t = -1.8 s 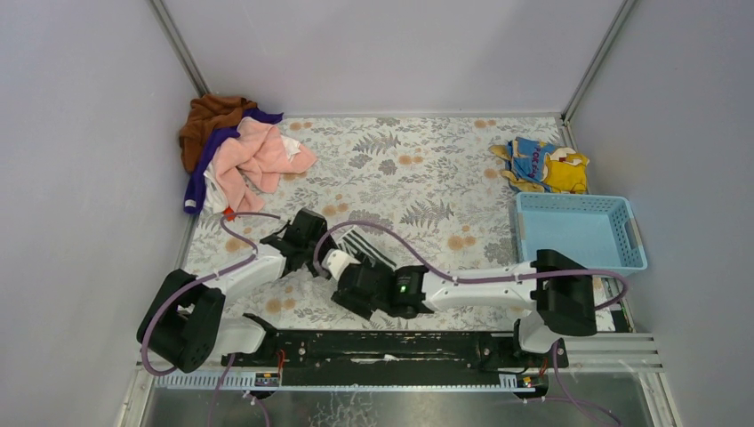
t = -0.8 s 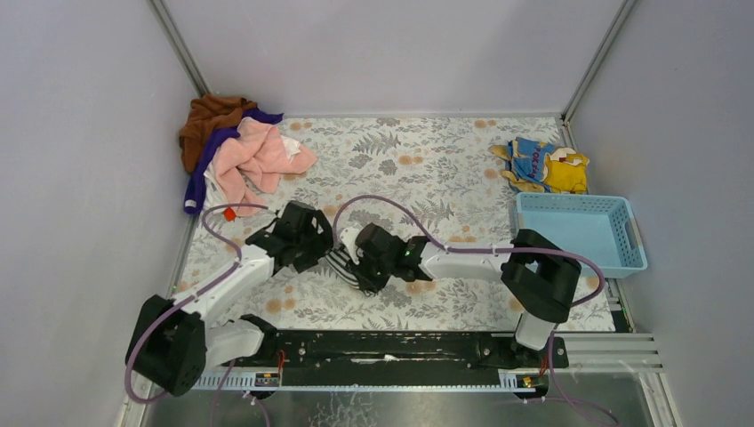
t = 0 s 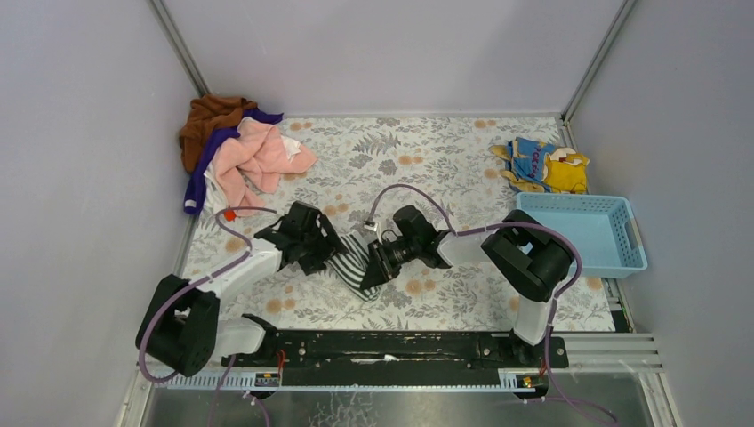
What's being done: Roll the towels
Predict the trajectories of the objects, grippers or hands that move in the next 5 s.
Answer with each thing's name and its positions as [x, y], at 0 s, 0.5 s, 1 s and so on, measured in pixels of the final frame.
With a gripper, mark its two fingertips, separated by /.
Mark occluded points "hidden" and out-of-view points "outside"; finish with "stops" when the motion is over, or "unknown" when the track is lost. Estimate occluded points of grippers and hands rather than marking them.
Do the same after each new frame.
striped towel: [355, 267] [360, 265] [360, 263] [360, 258] [358, 259] [358, 259] [359, 255] [359, 252] [358, 246] [436, 203] [552, 189]
robot's left gripper: [326, 265]/[347, 250] [342, 260]/[359, 249] [342, 260]/[359, 249] [343, 259]/[360, 248] [332, 256]/[354, 241] [341, 255]/[355, 245] [345, 253]/[357, 244] [345, 253]/[358, 244] [344, 250]/[361, 239] [289, 199]/[317, 185] [273, 218]/[307, 207]
robot's right gripper: [363, 288]/[365, 286] [369, 288]/[381, 278] [361, 286]/[379, 262] [364, 292]/[375, 269] [368, 282]/[374, 272] [365, 283]/[375, 269] [361, 283]/[377, 259] [361, 279]/[376, 258] [373, 272]/[380, 263] [440, 232]/[450, 224] [549, 218]/[563, 216]

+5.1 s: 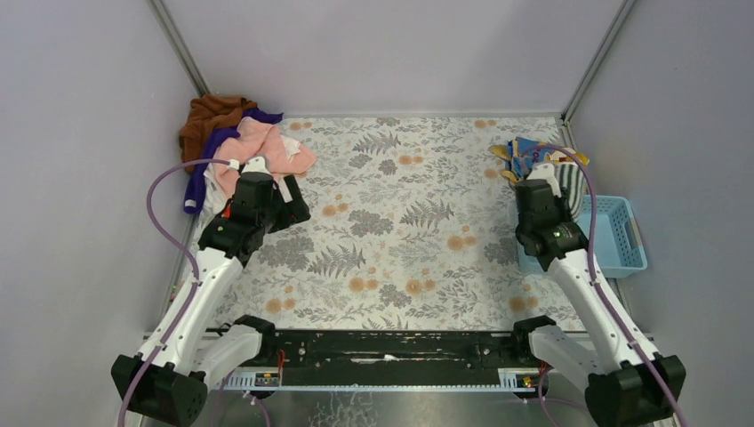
striped towel: [568, 189] [549, 207] [529, 226] [524, 228] [522, 227] [521, 226] [519, 226] [515, 225] [516, 225] [518, 225] hidden
light blue basket: [580, 234] [573, 232] [566, 231] [562, 230] stops
robot's left gripper: [273, 218]/[307, 207] [269, 217]/[304, 206] [266, 217]/[302, 206] [265, 218]/[301, 207] [265, 219]/[301, 207] [265, 219]/[300, 208] [265, 220]/[300, 208] [265, 220]/[300, 208] [265, 221]/[300, 208] [265, 222]/[299, 209] [250, 202]/[275, 180]
robot's right gripper: [557, 221]/[571, 219] [548, 234]/[560, 231] [519, 241]/[530, 238] [511, 235]/[526, 232] [507, 233]/[529, 230] [504, 232]/[529, 231] [505, 232]/[524, 234] [500, 236]/[520, 238] [505, 228]/[535, 232] [491, 199]/[520, 206] [457, 213]/[482, 209]

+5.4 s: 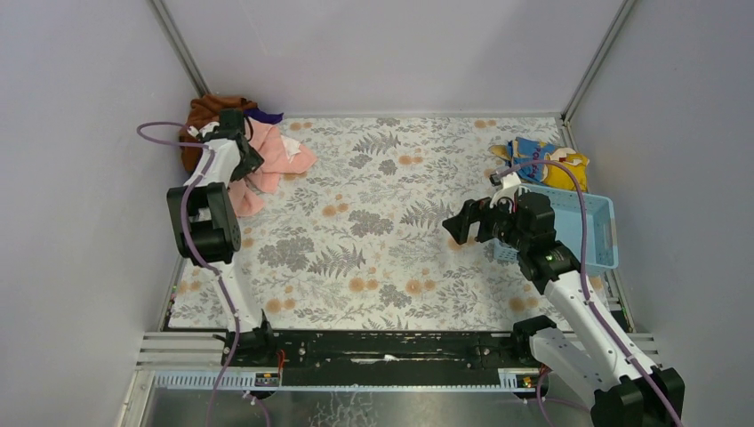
pink towel: [259, 163] [256, 151] [254, 139] [257, 144] [267, 160] [269, 162] [267, 158] [254, 141] [248, 127] [289, 123] [363, 149]
orange towel: hidden hidden [207, 134] [207, 145] [213, 159] [215, 164] [217, 167] [215, 164] [208, 180] [212, 187] [220, 181]
white towel: hidden hidden [225, 191] [233, 206] stops
robot's left gripper: [223, 191]/[246, 171] [231, 191]/[233, 189] [178, 96]/[181, 93] [187, 114]/[192, 109] [202, 175]/[223, 160] [232, 156]/[257, 152] [232, 153]/[236, 153] [167, 98]/[169, 96] [158, 68]/[159, 66] [259, 34]/[261, 32] [343, 87]/[346, 87]
robot's right gripper: [444, 222]/[470, 212] [446, 222]/[474, 213] [448, 225]/[475, 216] [448, 226]/[475, 218] [447, 228]/[474, 219] [446, 229]/[473, 221] [446, 231]/[473, 223] [445, 231]/[472, 223] [445, 232]/[472, 223] [447, 231]/[474, 222] [458, 220]/[488, 211]

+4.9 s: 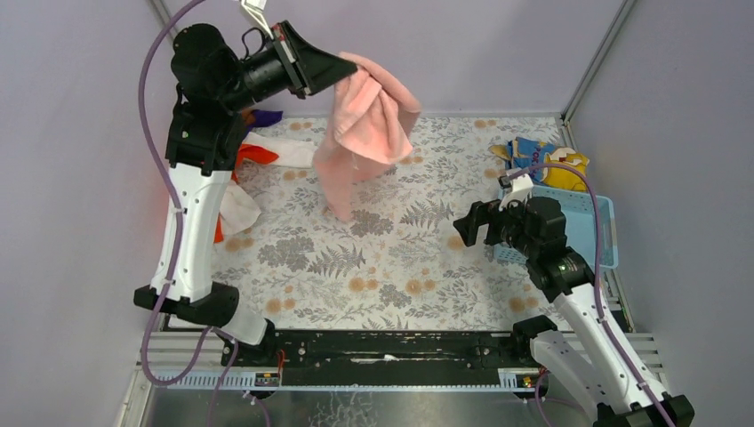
pink towel: [365, 126] [357, 211] [359, 217] [362, 217] [365, 217] [365, 215] [365, 213] [365, 211] [365, 211] [361, 211] [331, 198]
orange towel: [226, 177] [204, 191] stops
robot's left gripper: [346, 58]/[348, 57] [292, 160]/[303, 155] [264, 211]/[291, 195] [294, 234]/[320, 219] [299, 238]/[325, 224] [306, 209]/[308, 208] [221, 204]/[231, 194] [264, 244]/[279, 228] [279, 259]/[290, 248] [284, 252]/[285, 252] [214, 153]/[215, 152]
robot's right gripper: [455, 222]/[484, 213] [451, 224]/[479, 217] [438, 208]/[461, 206] [421, 192]/[440, 192] [419, 195]/[424, 195] [455, 174]/[455, 174] [488, 166]/[488, 166] [479, 189]/[479, 189] [475, 194]/[475, 194] [475, 193]/[475, 193] [489, 173]/[489, 173]

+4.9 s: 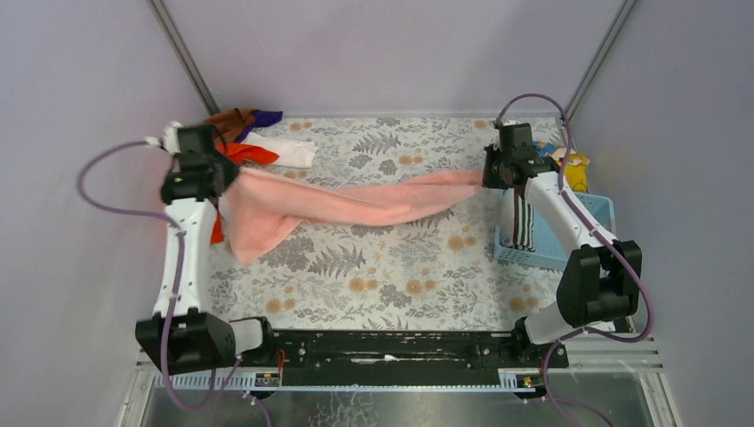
striped towel: [518, 221] [518, 221] [518, 221] [518, 221] [518, 221] [524, 222] [531, 225] [533, 226] [532, 226] [533, 231] [535, 239]
pink towel: [333, 206] [330, 157] [347, 161] [355, 203] [366, 218] stops
light blue basket: [556, 229] [556, 229] [556, 229] [556, 229] [556, 229] [562, 232] [570, 237] [573, 237] [573, 236] [575, 240] [580, 245]
robot's left gripper: [232, 173]/[233, 172] [184, 107]/[185, 106] [183, 134]/[183, 133] [200, 155]/[201, 153] [241, 188]/[242, 187] [242, 189]/[243, 188] [245, 188]/[246, 187] [244, 188]/[245, 187] [244, 189]/[244, 188] [242, 190]/[242, 189] [238, 191]/[239, 190]
robot's right gripper: [486, 181]/[486, 181] [515, 96]/[515, 96] [537, 116]/[537, 116] [528, 125]/[528, 125] [486, 158]/[486, 158] [471, 156]/[482, 159] [477, 192]/[499, 198] [463, 195]/[486, 197] [452, 220]/[475, 223] [482, 226]/[507, 227] [495, 221]/[518, 219]

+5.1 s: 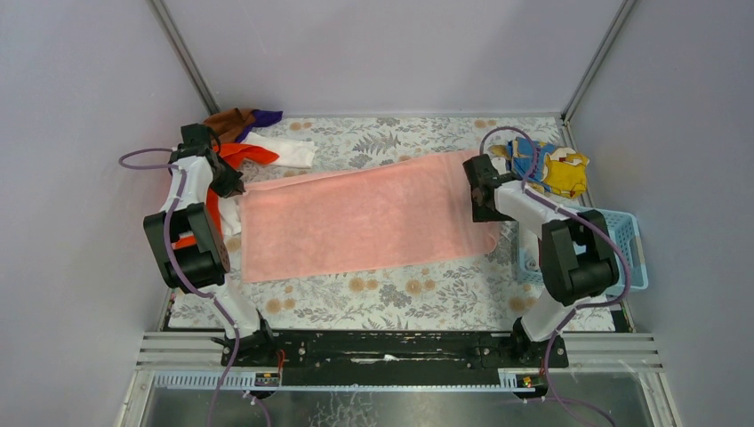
pink towel: [371, 217] [372, 217] [373, 217] [373, 217] [373, 218] [373, 218] [373, 218] [373, 218] [374, 214] [375, 201] [376, 193]
robot's left gripper: [238, 191]/[239, 190] [238, 191]/[239, 190] [238, 191]/[239, 190] [236, 196]/[237, 195] [234, 198]/[235, 197] [235, 200]/[236, 199] [235, 200]/[236, 199] [235, 199]/[236, 198] [232, 191]/[233, 190] [234, 158]/[235, 157] [234, 181]/[235, 181]
robot's right gripper: [488, 219]/[510, 218] [462, 222]/[483, 222] [474, 221]/[496, 224] [451, 228]/[473, 230] [455, 203]/[479, 204] [473, 156]/[486, 157] [472, 151]/[482, 151] [469, 155]/[477, 154] [475, 150]/[475, 150] [497, 120]/[497, 120] [501, 139]/[501, 139]

